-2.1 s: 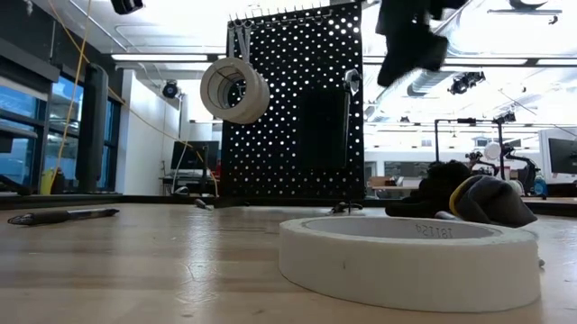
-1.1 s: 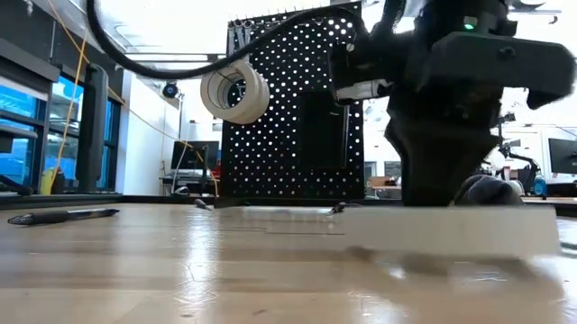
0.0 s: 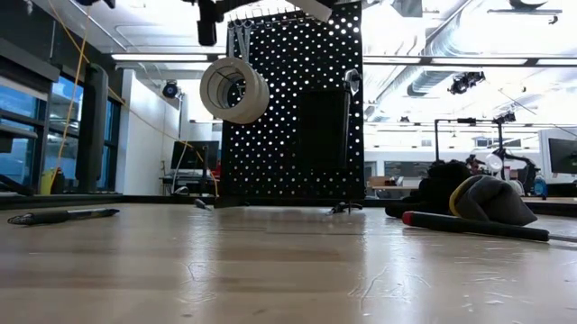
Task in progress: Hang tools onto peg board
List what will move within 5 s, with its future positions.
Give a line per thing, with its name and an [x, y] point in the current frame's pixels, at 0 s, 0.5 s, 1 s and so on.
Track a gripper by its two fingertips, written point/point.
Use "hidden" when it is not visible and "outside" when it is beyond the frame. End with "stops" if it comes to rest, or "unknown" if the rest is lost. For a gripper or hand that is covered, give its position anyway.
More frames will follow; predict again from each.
white masking tape roll: [305, 2] [293, 14] [251, 50] [207, 64] [215, 77] [219, 85] [218, 85] [217, 85] [208, 80] [201, 76] [194, 76]
black pegboard stand: [293, 108] [293, 108] [293, 108] [293, 108] [291, 107] [289, 107] [288, 107] [288, 106] [284, 106] [282, 105] [276, 103]
left gripper: [270, 0]/[266, 0] [277, 6]/[270, 19] [228, 31]/[225, 43] [186, 49]/[182, 57] [197, 66]/[192, 73] [204, 76]/[199, 83] [204, 76]/[199, 82] [205, 75]/[199, 82] [199, 65]/[194, 74] [194, 60]/[189, 69] [188, 62]/[183, 68]
right gripper: [323, 9]/[328, 0] [320, 14]/[322, 5] [325, 13]/[319, 4] [348, 9]/[343, 0] [350, 11]/[346, 1] [350, 12]/[346, 2] [347, 12]/[342, 2] stops

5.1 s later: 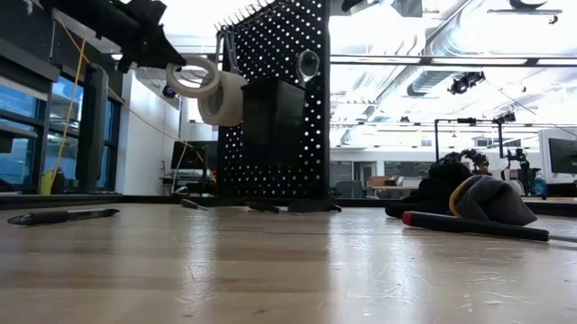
left gripper: [187, 62]/[182, 68] [189, 75]/[184, 80] [186, 81]/[179, 86] [187, 81]/[180, 86] [188, 81]/[181, 86] [189, 80]/[182, 86] [190, 81]/[184, 86] [191, 81]/[185, 86] [191, 82]/[185, 86] [191, 77]/[184, 82] [190, 66]/[182, 73]
right gripper: [344, 11]/[342, 5] [343, 12]/[341, 5] [343, 11]/[340, 4] [325, 11]/[321, 3] [312, 12]/[308, 4] [318, 19]/[313, 9] [320, 21]/[314, 12] [321, 20]/[316, 11] [324, 5]/[319, 0] stops

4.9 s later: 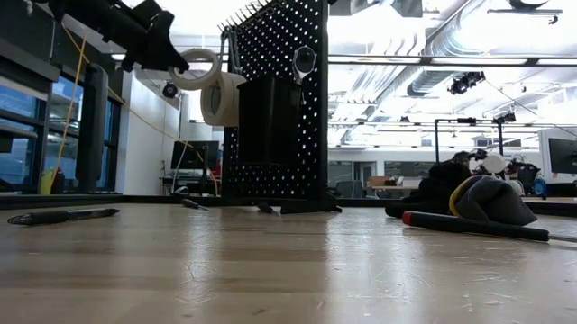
white masking tape roll: [195, 69] [183, 76] [181, 79] [185, 87] [188, 88] [190, 91] [193, 99] stops
left gripper: [189, 67]/[183, 73] [192, 65]/[182, 73] [188, 64]/[180, 74] [185, 66]/[179, 80] [192, 73]/[184, 84] [194, 81]/[185, 89] [186, 91]/[174, 97] [176, 96]/[164, 102] stops
right gripper: [328, 5]/[324, 0] [328, 5]/[324, 0] [328, 5]/[324, 0] [328, 5]/[324, 0] [328, 5]/[324, 0] [328, 5]/[324, 0] [333, 8]/[325, 3] [341, 16]/[326, 8] [340, 24]/[322, 13] [328, 30]/[319, 22] [325, 28]/[318, 21]

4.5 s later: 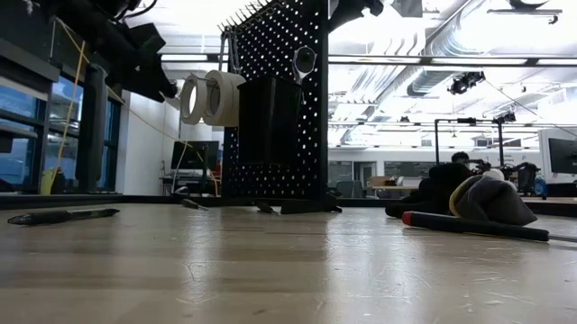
white masking tape roll: [193, 99] [192, 99] [191, 99] [190, 98] [174, 141] [158, 205] [166, 205] [165, 205] [161, 205] stops
black pegboard stand: [275, 102] [275, 102] [276, 102] [278, 99] [286, 98] [300, 98] [308, 100] [311, 99] [295, 85] [275, 70] [270, 69]
stack of beige tape rolls: [226, 98] [224, 98] [221, 98] [218, 95] [215, 93] [217, 94] [227, 89] [231, 75] [194, 38] [166, 0] [171, 5]
left gripper: [176, 95]/[164, 102] [176, 93]/[165, 100] [177, 91]/[166, 98] [170, 69]/[160, 80] [166, 52]/[156, 66] [168, 51]/[158, 65] [170, 47]/[160, 63] [172, 38]/[163, 57] [176, 26]/[168, 46] stops
right gripper: [328, 30]/[319, 22] [325, 28]/[318, 21] [322, 27]/[316, 21] [327, 22]/[320, 16] [336, 20]/[330, 13] [349, 22]/[343, 16] [360, 23]/[354, 17] [370, 24]/[364, 17] [375, 13]/[369, 5] [386, 9]/[379, 1] [389, 13]/[383, 6]

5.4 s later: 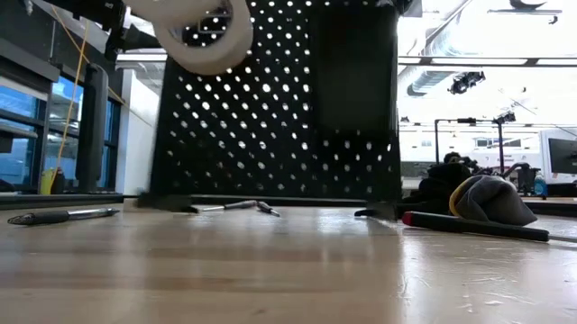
white masking tape roll: [157, 205] [157, 205] [157, 205] [157, 205] [157, 205] [157, 205] [157, 205] [157, 205] [152, 205] [129, 187] [120, 124]
left gripper: [176, 24]/[168, 44] [176, 24]/[168, 44] [176, 24]/[168, 44] [175, 26]/[167, 46] [155, 57]/[149, 78] [124, 126]/[110, 146] [144, 150]/[135, 164] [150, 180]/[142, 189] [144, 202]/[139, 208] [136, 189]/[131, 193] [140, 117]/[132, 125]
right gripper: [389, 18]/[383, 11] [389, 18]/[383, 11] [392, 18]/[383, 11] [428, 11]/[396, 8] [458, 21]/[437, 23] [456, 21]/[429, 28] [456, 21]/[426, 30] [454, 20]/[420, 30] [453, 20]/[417, 30] [451, 18]/[414, 27] [448, 7]/[418, 18]

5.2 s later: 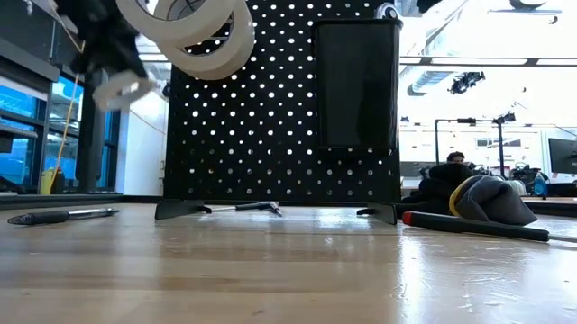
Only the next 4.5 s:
white masking tape roll: [124, 91] hidden hidden hidden [180, 0] [182, 7] [169, 10] [134, 4] [121, 0] [141, 0]
stack of beige tape rolls: [186, 20] [186, 20] [186, 20] [186, 20] [186, 20] [197, 27] [206, 32] stops

